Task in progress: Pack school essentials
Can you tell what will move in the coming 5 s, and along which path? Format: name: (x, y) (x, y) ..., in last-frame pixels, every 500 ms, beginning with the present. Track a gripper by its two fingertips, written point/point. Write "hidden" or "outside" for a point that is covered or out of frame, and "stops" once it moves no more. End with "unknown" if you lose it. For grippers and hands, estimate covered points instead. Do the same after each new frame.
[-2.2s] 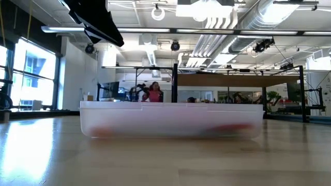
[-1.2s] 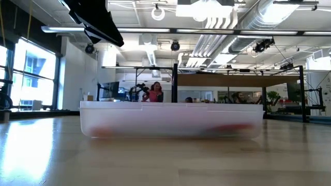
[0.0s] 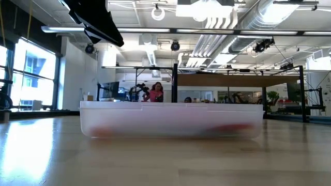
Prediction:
yellow and green crayon box: hidden (313, 84) (251, 53) (225, 58) (212, 74) (199, 90) (201, 90) (200, 108) (200, 112) stops
robot's left gripper: (122, 40)/(121, 37) (122, 40)/(121, 37) (122, 40)/(121, 37) (122, 40)/(121, 37) (122, 40)/(121, 37) (122, 40)/(122, 37) (122, 40)/(122, 37) (122, 40)/(122, 37) (123, 40)/(122, 37) (125, 38)/(124, 35) (128, 34)/(127, 31)
robot's right gripper: outside outside (249, 36)/(242, 57) (210, 79)/(202, 81) (201, 89)/(192, 89) (200, 95)/(191, 94) (203, 94)/(193, 95) (202, 94)/(190, 94) (200, 84)/(192, 81) (209, 67)/(197, 63) (226, 58)/(222, 54)

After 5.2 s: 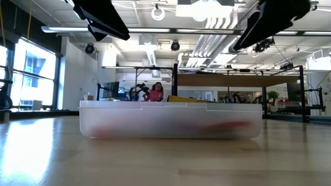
robot's left gripper: (128, 34)/(128, 30) (129, 33)/(128, 29) (124, 30)/(123, 26) (112, 25)/(110, 19) (98, 15)/(94, 8) (95, 18)/(93, 11) (84, 33)/(83, 27) (86, 35)/(86, 29) (68, 37)/(68, 31) (8, 56)/(5, 41) outside
robot's right gripper: (239, 48)/(233, 51) (257, 39)/(249, 48) (258, 51)/(253, 58) (261, 60)/(258, 65) (261, 59)/(258, 65) (262, 59)/(258, 65) (262, 59)/(258, 65) (276, 60)/(262, 70) (280, 60)/(264, 71) stops

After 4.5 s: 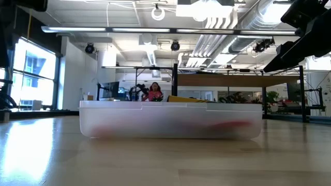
robot's left gripper: (8, 56)/(5, 41) outside outside outside outside outside outside outside outside outside outside

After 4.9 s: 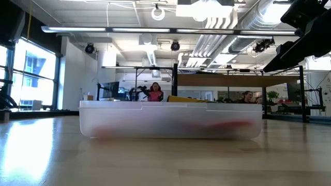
teal sticky note pad: hidden hidden hidden hidden hidden hidden hidden hidden (74, 74) (106, 81) (130, 88)
robot's left gripper: outside outside outside outside outside outside outside (6, 92)/outside (84, 73)/(74, 70) (128, 74)/(122, 71) (127, 88)/(122, 86)

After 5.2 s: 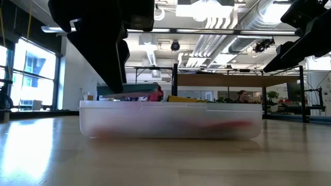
teal sticky note pad: (127, 91) (128, 112) stops
robot's left gripper: (125, 89)/(119, 86) (126, 89)/(120, 87) (112, 77)/(106, 74) (112, 35)/(99, 8) (114, 60)/(103, 24) (102, 90)/(100, 66) (104, 89)/(105, 56) (101, 87)/(101, 48) (103, 92)/(104, 57) (109, 97)/(111, 62) (119, 80)/(116, 46)
robot's right gripper: (280, 61)/(264, 72) (280, 61)/(264, 72) (280, 61)/(264, 72) (280, 60)/(264, 71) (280, 61)/(264, 72) (267, 52)/(259, 67) (248, 32)/(251, 51) (243, 37)/(249, 54) (240, 39)/(247, 56) (240, 39)/(247, 56) (237, 29)/(242, 51)

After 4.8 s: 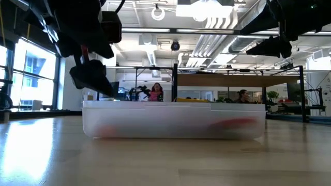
translucent pencil case with pink lid: (174, 120) (174, 120) (174, 120) (174, 120) (174, 120) (172, 120) (169, 119) (167, 119) (165, 115) (160, 114) (156, 106)
yellow and green crayon box: (205, 113) (205, 113) (205, 113) (205, 113) (205, 113) (204, 113) (203, 113) (202, 114) (202, 114) (198, 115) (196, 115)
robot's left gripper: (112, 91)/(111, 55) (119, 82)/(120, 58) (117, 86)/(121, 67) (107, 94)/(112, 77) (105, 96)/(108, 79) (109, 102)/(113, 85) (109, 105)/(114, 89) (116, 99)/(120, 80) (119, 86)/(122, 63) (122, 62)/(121, 33) (119, 54)/(119, 25)
robot's right gripper: (239, 34)/(246, 53) (228, 35)/(235, 56) (223, 50)/(231, 67) (209, 47)/(217, 70) (206, 76)/(220, 96) (193, 93)/(208, 114) (176, 95)/(190, 116) (173, 87)/(184, 111) (173, 72)/(180, 100) (179, 54)/(183, 86) (175, 34)/(176, 72)

